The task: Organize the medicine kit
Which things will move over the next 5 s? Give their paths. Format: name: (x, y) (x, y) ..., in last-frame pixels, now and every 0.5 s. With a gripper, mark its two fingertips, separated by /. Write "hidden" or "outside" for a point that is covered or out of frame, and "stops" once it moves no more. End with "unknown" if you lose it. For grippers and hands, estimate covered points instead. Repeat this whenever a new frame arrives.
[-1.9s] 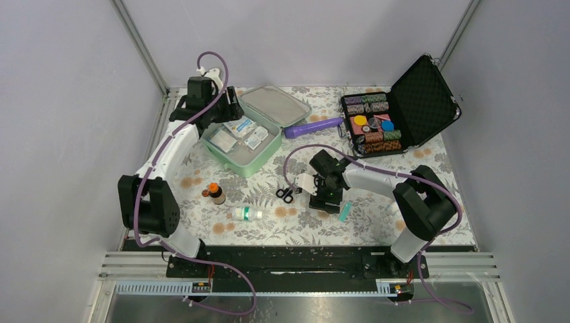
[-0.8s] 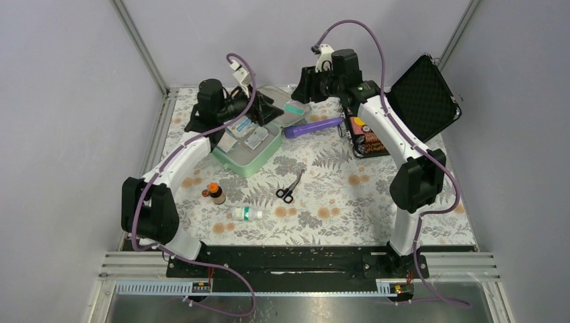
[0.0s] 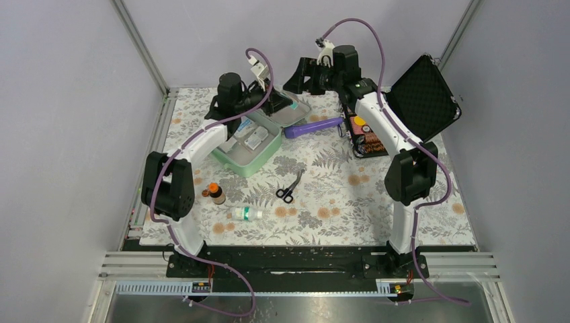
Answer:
clear packet with teal strip: (290, 98) (246, 104) (235, 117) (235, 121) (235, 128) (234, 128) (230, 127) (229, 129) (232, 127) (240, 125) (242, 124)
robot's left gripper: (292, 100)/(292, 100) (249, 101)/(249, 102) (242, 117)/(242, 117) (244, 114)/(245, 114) (241, 121)/(245, 120) (239, 120)/(242, 119) (238, 118)/(238, 118) (234, 125)/(234, 124) (238, 116)/(238, 116) (242, 121)/(253, 116) (230, 113)/(236, 112)
robot's right gripper: (284, 87)/(300, 88) (311, 98)/(330, 99) (313, 102)/(333, 101) (315, 108)/(335, 106) (316, 110)/(336, 108) (316, 110)/(336, 108) (317, 113)/(336, 110) (317, 113)/(336, 110) (318, 117)/(338, 114) stops

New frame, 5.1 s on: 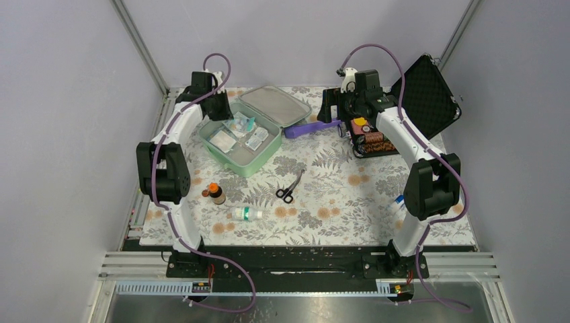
white roll with blue label: (399, 203) (399, 203) (399, 203) (399, 203) (399, 203) (399, 203) (399, 203) (399, 203) (394, 201) (374, 185) (353, 159)
robot's left gripper: (231, 118)/(233, 118) (231, 130)/(231, 130) (231, 125)/(231, 125) (220, 120)/(229, 120) (207, 133)/(219, 136) (214, 148)/(224, 152) (232, 149)/(242, 155) (229, 144)/(240, 148) (226, 140)/(239, 145) (228, 135)/(240, 139) (236, 129)/(249, 133)
robot's right gripper: (318, 118)/(338, 115) (318, 118)/(338, 115) (318, 119)/(338, 115) (319, 123)/(339, 119) (320, 125)/(340, 120) (320, 133)/(338, 126) (351, 155)/(373, 146) (388, 195)/(413, 192) (387, 205)/(406, 202) (380, 184)/(385, 183) (349, 132)/(353, 131)

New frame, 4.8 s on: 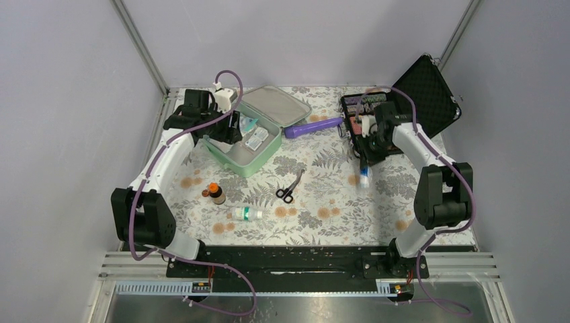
white roll with blue label: (364, 177) (340, 138) (315, 99) (300, 80) (283, 84) (246, 104) (227, 130) (223, 130) (220, 132) stops
robot's left gripper: (229, 133)/(241, 137) (257, 104)/(273, 111) (295, 88)/(305, 96) (301, 89)/(306, 92) (298, 91)/(301, 92) (230, 116)/(236, 115) (216, 139)/(222, 141) (212, 136)/(219, 141) (209, 126)/(221, 135) (211, 164)/(219, 176) (239, 179)/(239, 199)
robot's right gripper: (362, 168)/(366, 167) (324, 82)/(328, 81) (306, 65)/(310, 65) (300, 71)/(304, 70) (295, 76)/(310, 75) (317, 92)/(334, 93) (316, 93)/(334, 94) (317, 94)/(334, 94) (316, 95)/(334, 95) (316, 98)/(334, 98) (315, 100)/(332, 100)

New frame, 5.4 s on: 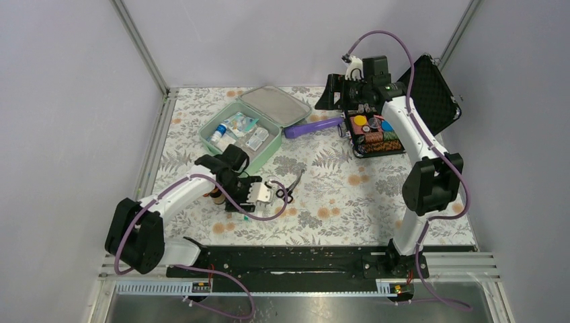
white bottle with green label: (247, 213) (249, 205) (254, 180) (258, 136) (258, 135) (263, 138) stops
robot's left gripper: (248, 196)/(244, 212) (247, 203)/(245, 215) (252, 178)/(251, 187) (252, 127)/(257, 134) (254, 137)/(261, 141) (261, 142)/(267, 145) (262, 143)/(269, 147) (260, 141)/(269, 146) (253, 129)/(258, 133) (254, 153)/(254, 153) (257, 151)/(257, 151)

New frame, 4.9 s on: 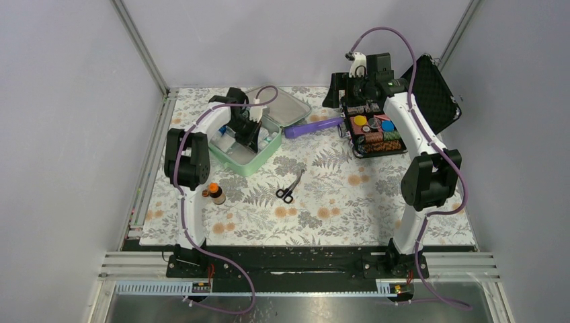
brown bottle with orange cap: (216, 194) (216, 194) (216, 194) (216, 193) (218, 181) (224, 156) (230, 142) (238, 151) (242, 152) stops
robot's left gripper: (257, 151)/(257, 151) (242, 135)/(252, 140) (210, 161)/(220, 172) (207, 180)/(216, 195) (213, 181)/(215, 186) (214, 166)/(216, 170) (229, 125)/(232, 129) (236, 143)/(239, 146) (238, 144)/(247, 149) (236, 136)/(246, 137) (241, 146)/(251, 147)
robot's right gripper: (323, 104)/(341, 103) (324, 106)/(342, 105) (324, 109)/(342, 107) (323, 109)/(341, 107) (323, 109)/(341, 108) (323, 109)/(341, 108) (323, 112)/(341, 110) (323, 117)/(341, 115) stops

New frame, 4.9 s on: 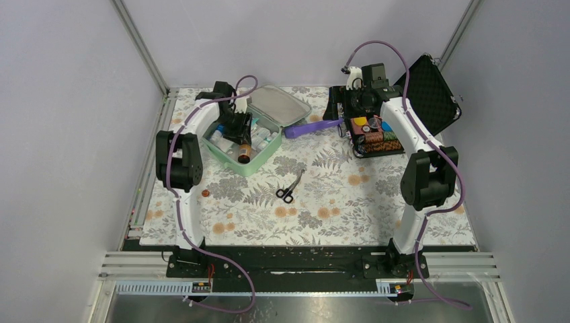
robot's left gripper: (241, 143)/(250, 144) (241, 149)/(250, 150) (238, 148)/(247, 148) (234, 149)/(245, 149) (246, 151)/(249, 151) (239, 152)/(251, 152) (244, 158)/(253, 158) (242, 149)/(250, 151) (248, 155)/(255, 157) (248, 161)/(254, 163) (247, 160)/(255, 164)

